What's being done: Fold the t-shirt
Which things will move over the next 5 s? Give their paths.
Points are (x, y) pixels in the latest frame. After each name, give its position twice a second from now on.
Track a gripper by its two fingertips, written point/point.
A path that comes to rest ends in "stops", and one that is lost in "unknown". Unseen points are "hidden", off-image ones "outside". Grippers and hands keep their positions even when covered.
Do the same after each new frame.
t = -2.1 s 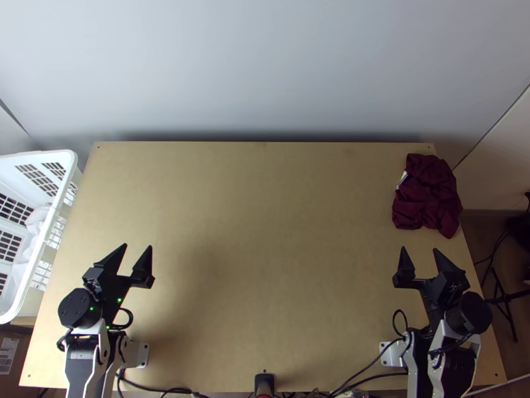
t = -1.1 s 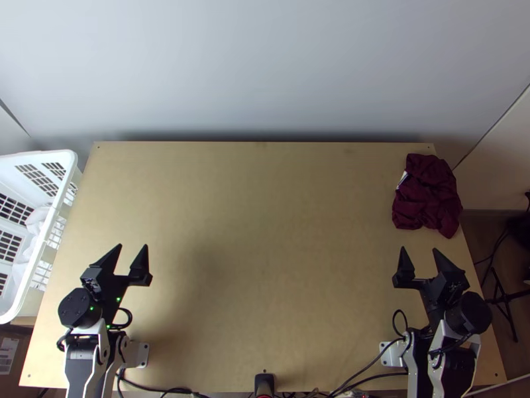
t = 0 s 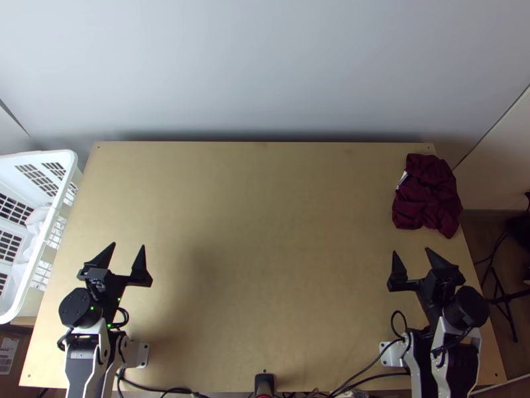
white t-shirt: (31, 245) (31, 245) hidden hidden (31, 245) (31, 245) (31, 245) (31, 245) (31, 245) (29, 238) (26, 232)
robot's left gripper: (116, 243)/(147, 247) (99, 225)/(132, 227) (81, 183)/(113, 180) (106, 156)/(135, 151) (84, 167)/(112, 159) (32, 183)/(62, 174) (0, 204)/(27, 192) (15, 222)/(37, 209) (35, 235)/(55, 224) (58, 241)/(60, 240) (12, 206)/(13, 206)
robot's right gripper: (391, 250)/(425, 247) (400, 216)/(436, 212) (395, 166)/(432, 162) (381, 141)/(416, 139) (352, 149)/(385, 146) (321, 174)/(351, 164) (307, 189)/(336, 176) (302, 192)/(331, 178) (299, 190)/(328, 175) stops

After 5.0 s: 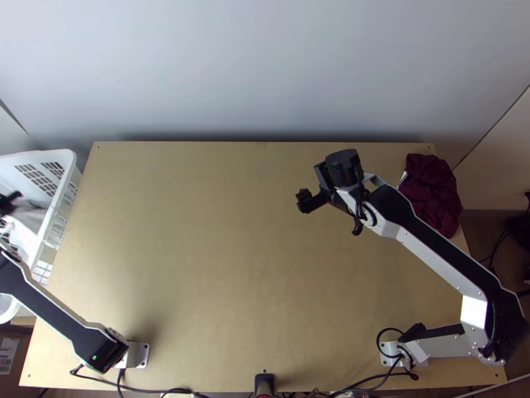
white t-shirt: (26, 232) (27, 198) (81, 193) (162, 209) (221, 233) (262, 252) (271, 257) stops
robot's left gripper: (12, 206)/(13, 206) outside (66, 131)/(66, 130) (181, 177)/(182, 177) (260, 219)/(260, 219) (318, 227)/(319, 227) (274, 218)/(293, 220) (250, 198)/(274, 199) (222, 199)/(245, 201) (209, 204)/(233, 204) (204, 208)/(228, 208)
robot's right gripper: (299, 191)/(327, 175) (308, 197)/(338, 181) (331, 209)/(362, 198) (358, 213)/(391, 208) (372, 225)/(405, 223) (380, 243)/(412, 244) (384, 246)/(417, 247) (353, 238)/(381, 238) (330, 257)/(355, 253) (327, 257)/(350, 252) (332, 246)/(336, 246)

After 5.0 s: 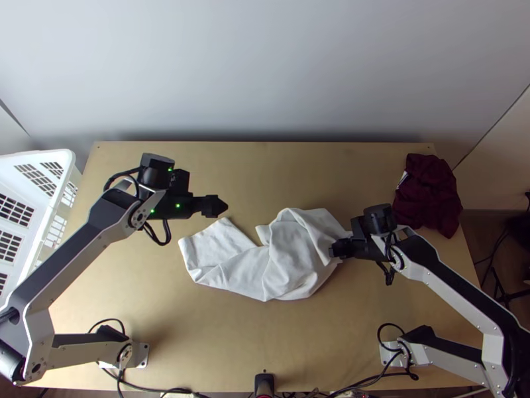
white t-shirt: (269, 256) (274, 249) (279, 241) (284, 234) (285, 233) (287, 232) (283, 221) (243, 194) (249, 206) stops
robot's left gripper: (204, 208)/(228, 208) (198, 214)/(221, 214) (199, 248)/(221, 254) (210, 284)/(228, 303) (221, 277)/(236, 300) (228, 289)/(229, 291) (206, 231)/(206, 231) (144, 167)/(144, 167) (155, 200)/(162, 187) (152, 226)/(164, 219) (198, 267)/(213, 274)
robot's right gripper: (332, 246)/(336, 246) (343, 228)/(343, 227) (365, 163)/(365, 163) (367, 143)/(368, 143) (369, 143)/(369, 143) (371, 143)/(371, 143) (374, 142)/(375, 142) (372, 138)/(373, 138) (367, 147)/(368, 147) (367, 150)/(368, 150) (370, 152)/(370, 152)

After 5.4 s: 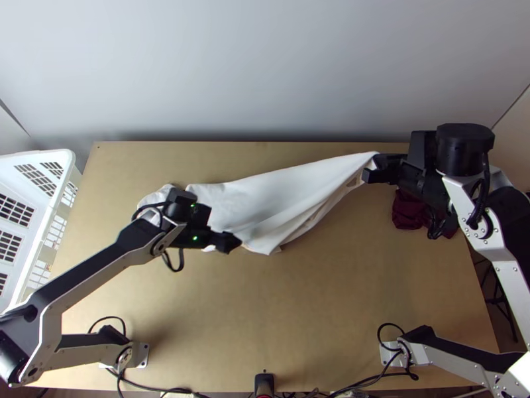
white t-shirt: (251, 207) (251, 207) (251, 207) (251, 207) (251, 207) (251, 211) (238, 265) (223, 315) (220, 280) (219, 232) (215, 223)
robot's left gripper: (221, 239)/(242, 245) (257, 248)/(273, 258) (249, 243)/(249, 243) (230, 243)/(231, 243) (233, 236)/(250, 257) (236, 247)/(236, 247) (199, 292)/(199, 292) (174, 330)/(174, 330) (191, 184)/(191, 184) (171, 113)/(171, 113) (153, 155)/(176, 149)
robot's right gripper: (373, 155)/(373, 155) (374, 156)/(375, 156) (375, 155)/(375, 155) (372, 155)/(373, 155) (372, 156)/(372, 156) (376, 155)/(376, 155) (340, 179)/(363, 174) (328, 178)/(360, 172) (330, 193)/(361, 188) (329, 204)/(359, 199) (315, 220)/(343, 214)

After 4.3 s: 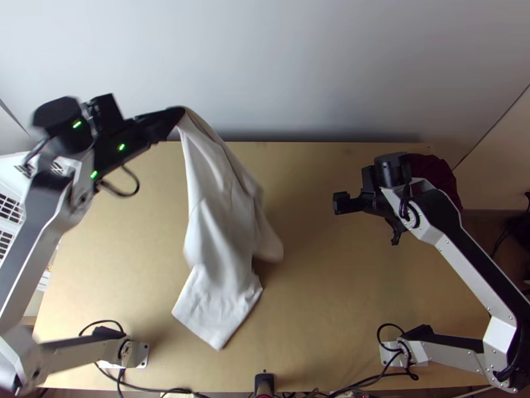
white t-shirt: (221, 237) (215, 224) (214, 222) (214, 222) (214, 222) (214, 222) (214, 222) (214, 222) (220, 207) (242, 187) (257, 179)
robot's left gripper: (181, 108)/(181, 108) (158, 144)/(178, 139) (147, 171)/(171, 166) (146, 210)/(171, 211) (142, 230)/(168, 234) (141, 238)/(167, 241) (140, 238)/(166, 241) (142, 240)/(168, 244) (177, 256)/(199, 269) (208, 279)/(225, 300) (216, 258)/(237, 277)
robot's right gripper: (331, 199)/(361, 195) (324, 211)/(353, 206) (297, 223)/(324, 215) (256, 219)/(282, 209) (225, 197)/(250, 189) (205, 193)/(231, 185) (201, 201)/(224, 194) (210, 184)/(211, 184) (247, 114)/(247, 114) (312, 67)/(312, 67) (343, 60)/(343, 60)

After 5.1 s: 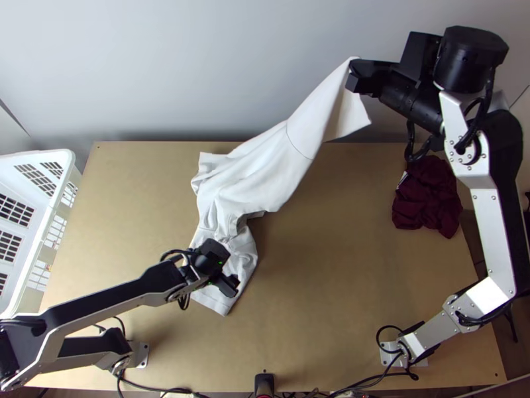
white t-shirt: (259, 177) (262, 182) (262, 182) (263, 182) (263, 182) (266, 178) (271, 186) (278, 210) (284, 234) (279, 242) (271, 236)
robot's left gripper: (216, 259)/(237, 278) (208, 279)/(227, 302) (206, 297)/(222, 321) (223, 317)/(223, 317) (218, 310)/(228, 326) (225, 309)/(226, 311) (206, 271)/(206, 271) (142, 224)/(142, 224) (12, 171)/(12, 171) outside (25, 154)/(25, 154)
robot's right gripper: (347, 61)/(347, 61) (354, 70)/(355, 70) (351, 72)/(351, 72) (360, 68)/(360, 68) (361, 68)/(361, 68) (363, 68)/(363, 68) (371, 87)/(371, 87) (438, 103)/(438, 103) outside outside (488, 90)/(488, 90)

